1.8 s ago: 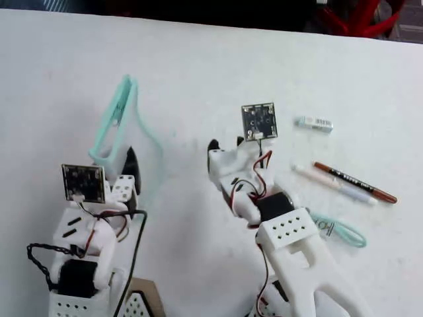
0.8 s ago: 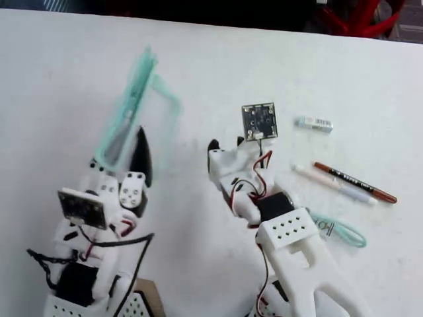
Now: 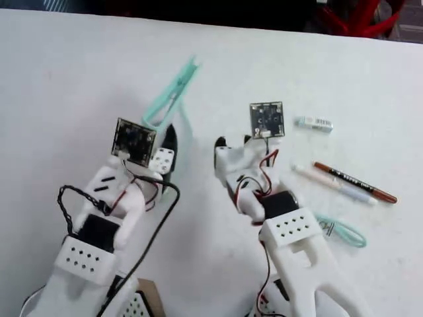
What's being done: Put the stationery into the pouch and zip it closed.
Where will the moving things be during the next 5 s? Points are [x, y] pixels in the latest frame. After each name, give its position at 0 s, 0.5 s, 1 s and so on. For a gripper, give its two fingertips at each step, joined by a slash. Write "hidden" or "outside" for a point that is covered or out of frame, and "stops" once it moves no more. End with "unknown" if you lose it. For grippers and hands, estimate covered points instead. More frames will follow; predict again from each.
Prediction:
translucent pouch with mint zipper: [169, 123] [186, 135] [186, 145] stops
brown and black marker: [355, 182] [355, 182] [355, 182] [355, 182] [355, 182] [355, 182] [355, 183] [355, 182] [355, 180] [350, 178] [345, 176]
left gripper: [157, 123]/[172, 124] [174, 135]/[200, 143] [157, 143]/[194, 152] [153, 151]/[189, 158] [153, 154]/[188, 162] stops
right gripper: [221, 137]/[247, 135] [224, 135]/[250, 133] [254, 134]/[280, 133] [307, 131]/[331, 124] [342, 155]/[360, 143] [348, 177]/[362, 163] [349, 186]/[359, 174] [350, 184]/[355, 177] [349, 181]/[355, 175] [345, 179]/[351, 173] [340, 177]/[347, 171]

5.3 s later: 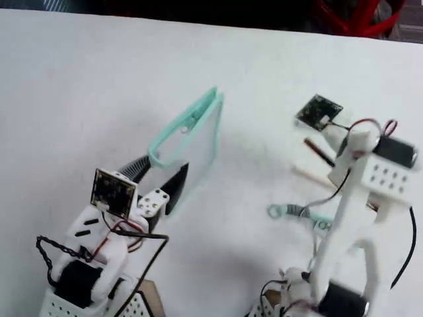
brown and black marker: [342, 175] [278, 130] [214, 85] [170, 66] [157, 85] hidden hidden hidden hidden hidden hidden
right gripper: [338, 176]/[344, 170] [273, 136]/[282, 130] [208, 95]/[220, 91] [164, 78]/[177, 74] [153, 94]/[164, 89] [204, 103]/[224, 99] [254, 113]/[285, 108] [305, 122]/[345, 118] [307, 125]/[332, 110] [308, 128]/[325, 109] [309, 130]/[321, 112]

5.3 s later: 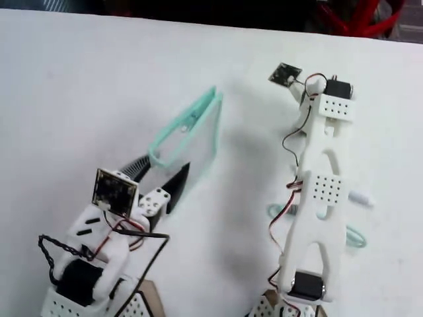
small eraser with barcode: hidden hidden hidden hidden hidden hidden [258, 130] [240, 116] [228, 107] stops
right gripper: [309, 131]/[319, 114] [309, 127]/[314, 116] [303, 121]/[310, 111] [272, 129]/[283, 122] [254, 146]/[266, 142] [251, 139]/[266, 137] [249, 125]/[265, 124] [229, 111]/[247, 109] [217, 103]/[236, 100] stops

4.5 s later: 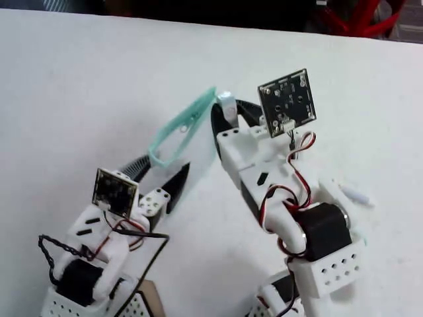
small eraser with barcode: [228, 108] [228, 109] [228, 110] [228, 110] [228, 110] [227, 108] [180, 102] [168, 104] [173, 112] [174, 120] [175, 125]
left gripper: [154, 155]/[190, 162] [154, 155]/[190, 162] [154, 155]/[190, 162] [154, 155]/[190, 162] [155, 156]/[195, 167] stops
right gripper: [216, 104]/[235, 100] [216, 105]/[235, 101] [216, 105]/[235, 102] [216, 106]/[235, 102] [216, 106]/[235, 102] [215, 104]/[235, 100] [168, 99]/[187, 92] [158, 104]/[175, 97] [163, 113]/[180, 105] [163, 121]/[181, 112] [171, 123]/[193, 111]

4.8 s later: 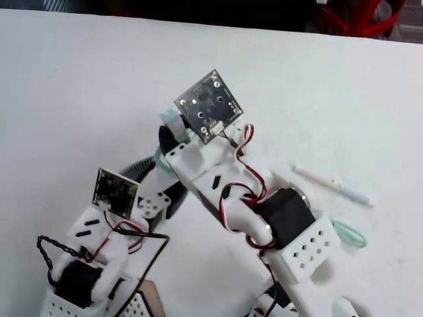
pastel pink and blue pen: [334, 185] [334, 185] [334, 185] [334, 185] [334, 185] [334, 185] [334, 185] [333, 172] [321, 147] [270, 118] [171, 107]
right gripper: [163, 125]/[181, 116] [184, 119]/[210, 105] [206, 113]/[239, 95] [293, 133]/[328, 113] [331, 173]/[348, 156] [334, 188]/[344, 170] [334, 192]/[340, 181] [331, 178]/[338, 168] [318, 153]/[327, 145] [261, 121]/[275, 112] [156, 103]/[175, 89]

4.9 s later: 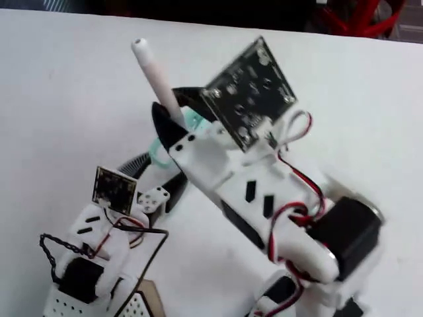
left gripper: [155, 152]/[193, 163] [154, 152]/[193, 163] [154, 152]/[192, 163] [154, 152]/[192, 163] [154, 152]/[192, 163] [154, 152]/[192, 163] [155, 150]/[185, 157] [158, 148]/[179, 152] [163, 149]/[183, 155] [168, 150]/[187, 158] [170, 155]/[194, 167]
right gripper: [155, 102]/[173, 89] [160, 109]/[183, 90] [164, 117]/[193, 90] [169, 125]/[204, 91] [175, 111]/[208, 91] [179, 127]/[207, 108] [184, 131]/[204, 118] [187, 133]/[198, 124] [179, 139]/[189, 131] [177, 143]/[186, 136] [181, 145]/[189, 139]

